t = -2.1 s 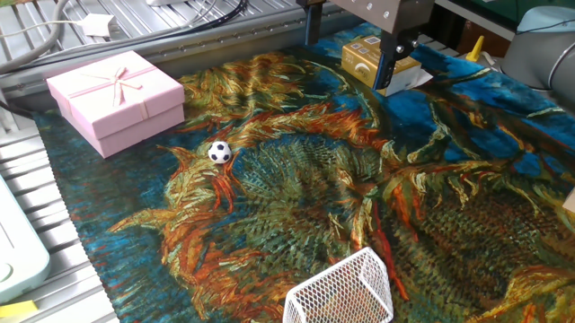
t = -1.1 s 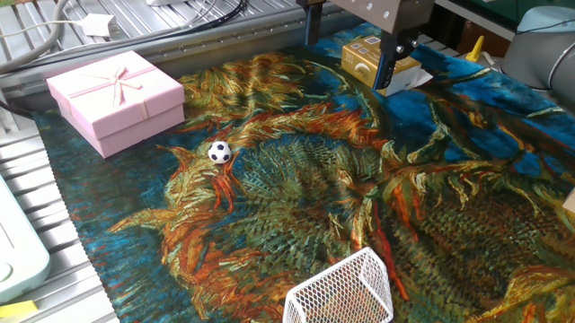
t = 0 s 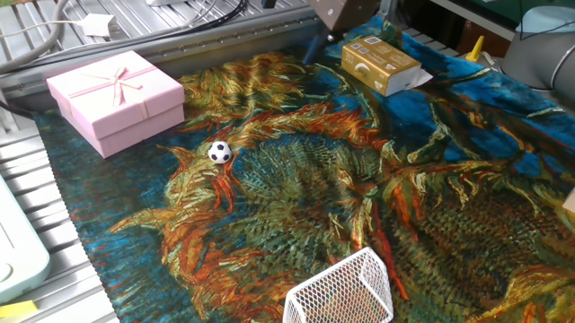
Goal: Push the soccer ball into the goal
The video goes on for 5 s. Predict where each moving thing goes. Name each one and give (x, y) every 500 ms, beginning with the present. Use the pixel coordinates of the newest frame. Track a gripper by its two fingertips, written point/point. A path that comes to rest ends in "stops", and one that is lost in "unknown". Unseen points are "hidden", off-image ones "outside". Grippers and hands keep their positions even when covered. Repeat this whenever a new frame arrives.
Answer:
robot gripper: (268, 7)/(307, 63) (286, 24)/(321, 62) (280, 49)/(298, 60) (259, 48)/(268, 54) (300, 66)/(309, 70) (350, 86)/(358, 90) (352, 85)/(359, 89) (354, 84)/(360, 88) (347, 80)/(352, 83) (327, 71)/(332, 74) (323, 71)/(327, 75)

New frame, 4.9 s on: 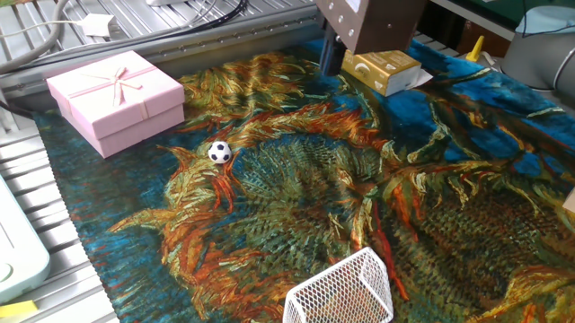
robot gripper: (324, 71)/(329, 75) (314, 72)/(317, 77) (285, 83)/(287, 87) (262, 74)/(264, 78) (241, 54)/(244, 58) (214, 17)/(216, 20) (192, 1)/(194, 2) (177, 9)/(180, 12) (174, 28)/(176, 32) (170, 38)/(172, 42) (177, 40)/(179, 43)

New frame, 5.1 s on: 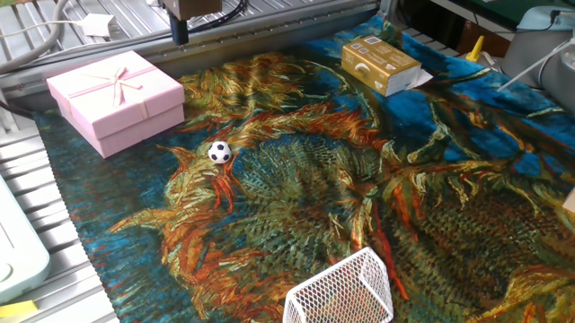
robot gripper: (179, 39)/(181, 43) (180, 39)/(183, 43) (187, 48)/(189, 52) (185, 71)/(188, 75) (182, 96)/(185, 100) (182, 115)/(184, 120) (188, 121)/(190, 125) (201, 128)/(204, 132) (208, 132)/(210, 136) (209, 135)/(211, 140) (208, 139)/(210, 144)

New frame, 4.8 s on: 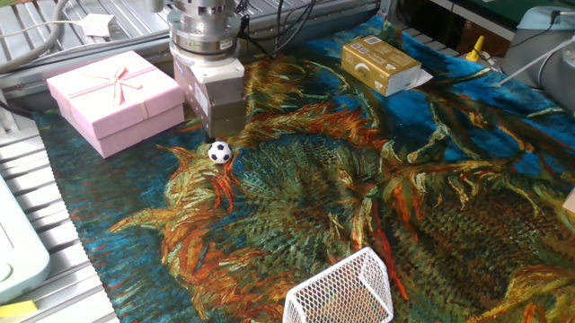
robot gripper: (208, 138)/(210, 143) (208, 140)/(210, 145) (208, 140)/(211, 145) (209, 133)/(212, 137) (211, 130)/(213, 134) (209, 129)/(212, 134) (203, 127)/(205, 131) (204, 125)/(207, 130) (212, 123)/(215, 127) (216, 121)/(219, 125) (219, 127)/(221, 131)

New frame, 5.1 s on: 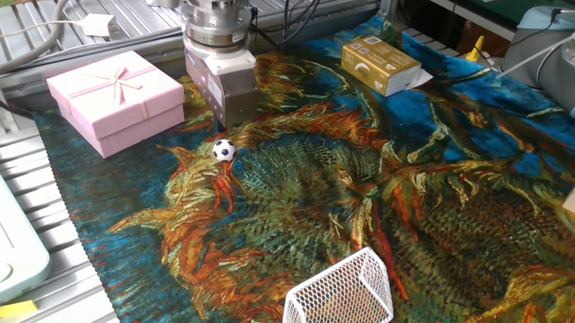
small black and white soccer ball: (224, 150) (216, 153) (209, 156) (205, 158) (206, 157) (206, 157) (208, 162) (209, 169) (204, 176) (199, 181) (199, 181)
robot gripper: (219, 128)/(222, 133) (218, 133)/(221, 138) (217, 139)/(220, 143) (214, 141)/(217, 146) (204, 137)/(207, 142) (200, 143)/(203, 147) (201, 150)/(204, 154) (207, 155)/(209, 160) (210, 162)/(213, 166) (212, 167)/(215, 171) (199, 157)/(201, 161)

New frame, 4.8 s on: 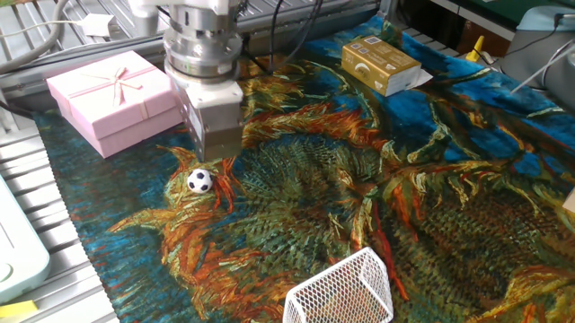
small black and white soccer ball: (199, 181) (199, 181) (200, 182) (207, 192) (214, 202) (220, 214) (223, 229) (220, 236) stops
robot gripper: (204, 157)/(207, 161) (190, 157)/(193, 161) (187, 166)/(190, 170) (194, 179)/(197, 183) (205, 190)/(208, 194) (215, 201)/(217, 205) (221, 213)/(223, 217) (205, 220)/(208, 224) (194, 221)/(197, 225) (184, 221)/(187, 226) (178, 222)/(181, 226)

